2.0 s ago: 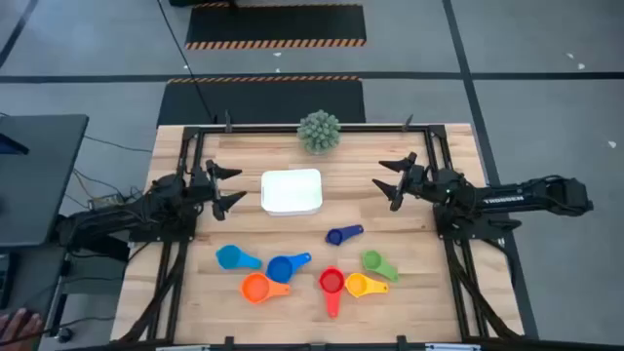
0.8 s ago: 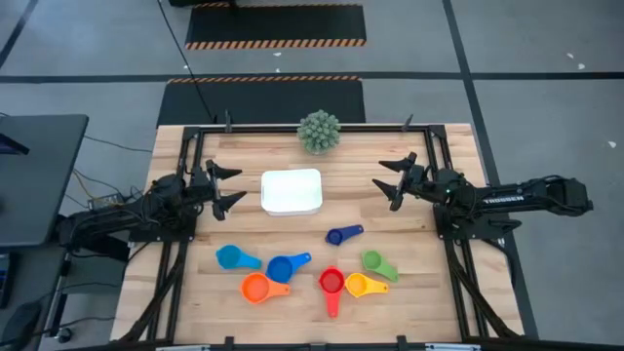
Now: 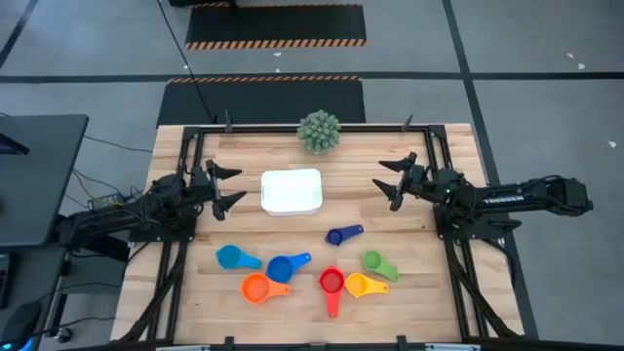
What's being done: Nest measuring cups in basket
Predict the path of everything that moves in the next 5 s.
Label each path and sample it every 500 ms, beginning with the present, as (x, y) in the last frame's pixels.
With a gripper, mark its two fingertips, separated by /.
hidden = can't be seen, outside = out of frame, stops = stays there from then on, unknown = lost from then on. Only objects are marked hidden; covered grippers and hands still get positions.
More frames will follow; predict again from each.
robot's left gripper: (243, 172)/(247, 192) (241, 169)/(245, 189) (240, 167)/(243, 187) (238, 165)/(241, 186) (252, 185)/(250, 208) (258, 220)/(251, 242) (261, 237)/(253, 260) (262, 247)/(256, 270) (264, 257)/(260, 279) (276, 266)/(271, 290) (278, 260)/(273, 285)
robot's right gripper: (372, 179)/(378, 162) (372, 178)/(379, 162) (375, 173)/(381, 158) (376, 172)/(381, 156) (365, 190)/(365, 172) (352, 200)/(355, 181) (341, 216)/(342, 196) (327, 234)/(328, 213) (316, 255)/(316, 233) (321, 276)/(319, 254) (333, 281)/(333, 259)

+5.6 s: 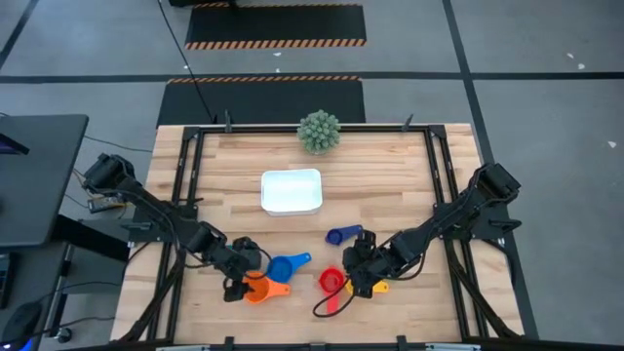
robot's left gripper: (257, 268)/(254, 291) (253, 265)/(252, 285) (270, 259)/(267, 279) (306, 265)/(299, 285) (322, 272)/(312, 290) (314, 268)/(306, 288) (294, 269)/(298, 290) (288, 264)/(298, 282) (288, 267)/(296, 281) (290, 265)/(294, 273) (295, 259)/(294, 264)
robot's right gripper: (346, 275)/(348, 254) (338, 271)/(340, 251) (337, 273)/(338, 252) (353, 264)/(355, 242) (365, 258)/(368, 237) (370, 243)/(375, 223) (371, 236)/(377, 217) (371, 241)/(374, 221) (371, 247)/(372, 227) stops

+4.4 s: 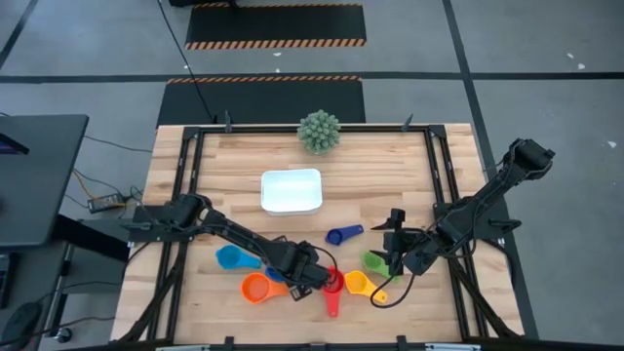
blue measuring cup: (285, 269) hidden (297, 259) (293, 264) (295, 265) (290, 270) (284, 273) (273, 277) (265, 285) (260, 291) (260, 293)
robot's left gripper: (289, 266)/(294, 274) (295, 259)/(295, 265) (293, 263)/(293, 264) (287, 271)/(287, 272) (288, 270)/(288, 270) (280, 273)/(280, 273) (275, 275)/(275, 275) (261, 280)/(261, 280) (251, 294)/(251, 294) (257, 289)/(258, 297) (269, 269)/(272, 283)
robot's right gripper: (370, 249)/(371, 229) (369, 247)/(370, 227) (362, 245)/(365, 225) (360, 245)/(364, 225) (360, 245)/(363, 225) (360, 245)/(363, 225) (359, 245)/(363, 225) (359, 244)/(362, 223) (357, 244)/(360, 224) (357, 246)/(360, 226) (340, 266)/(340, 244)

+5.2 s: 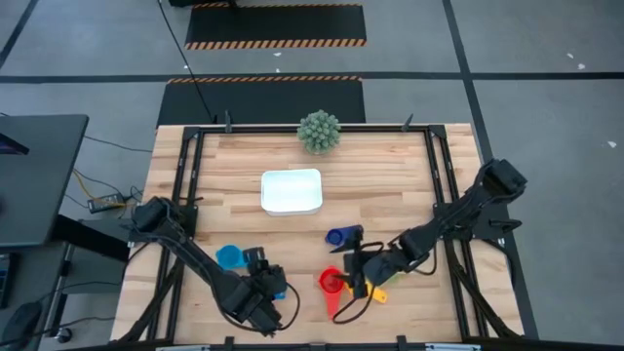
blue measuring cup: (259, 293) (258, 294) (257, 295) (258, 295) (258, 293) (257, 292) (257, 292) (257, 292) (258, 292) (261, 290) (273, 283)
robot's left gripper: (270, 268)/(273, 281) (262, 256)/(264, 269) (260, 250)/(262, 263) (255, 246)/(257, 258) (254, 249)/(255, 262) stops
robot's right gripper: (332, 274)/(330, 252) (313, 293)/(309, 271) (300, 301)/(296, 279) (281, 299)/(277, 277) (274, 300)/(268, 274) (274, 295)/(270, 275) (276, 291)/(272, 280) (274, 297)/(269, 281) (275, 294)/(271, 281) (278, 291)/(275, 282) (292, 282)/(289, 273)

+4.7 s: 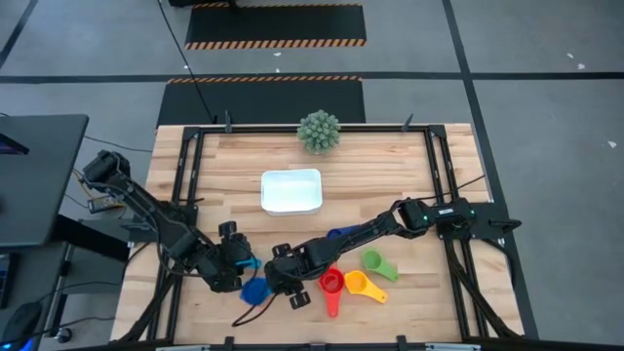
blue measuring cup: (262, 289) (280, 279) (292, 271) stops
robot's left gripper: (251, 251)/(253, 264) (251, 251)/(252, 264) (254, 252)/(254, 265) (258, 239)/(259, 254) (248, 247)/(247, 260) (259, 266)/(254, 280) (281, 270)/(276, 284) (300, 278)/(295, 291) (319, 281)/(313, 295) (325, 275)/(320, 288) (332, 277)/(327, 291)
robot's right gripper: (283, 288)/(280, 278) (304, 276)/(301, 267) (315, 272)/(313, 262) (315, 275)/(315, 257) (312, 287)/(322, 270) (319, 276)/(328, 259) (331, 256)/(339, 241) (339, 247)/(345, 231) (357, 238)/(363, 223) (367, 237)/(372, 222) (366, 236)/(370, 220)

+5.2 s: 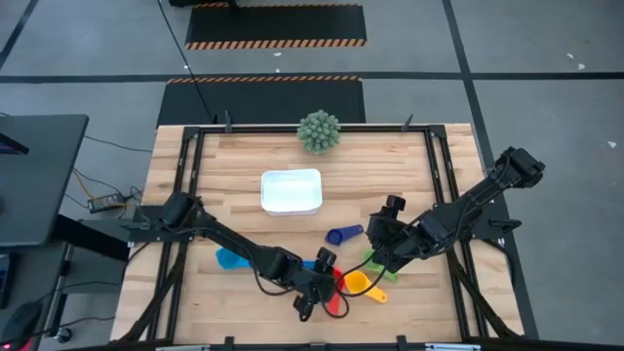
red measuring cup: (331, 289) (331, 289) (332, 288) (335, 285) (341, 284) (338, 276) (311, 266) (300, 268) stops
robot's left gripper: (336, 279)/(330, 292) (330, 282)/(322, 294) (326, 280)/(320, 287) (325, 284)/(324, 285) (330, 288)/(330, 289) (331, 281)/(331, 282) (304, 278)/(305, 279) (293, 279)/(293, 280) (297, 279)/(301, 285) (295, 274)/(301, 286) (278, 268)/(282, 277)
robot's right gripper: (366, 232)/(371, 215) (368, 233)/(372, 218) (363, 237)/(367, 221) (363, 237)/(367, 221) (367, 236)/(370, 220) (373, 233)/(376, 216) (377, 239)/(378, 222) (378, 244)/(379, 227) (378, 245)/(378, 228) (379, 248)/(379, 230) (378, 251)/(377, 233)

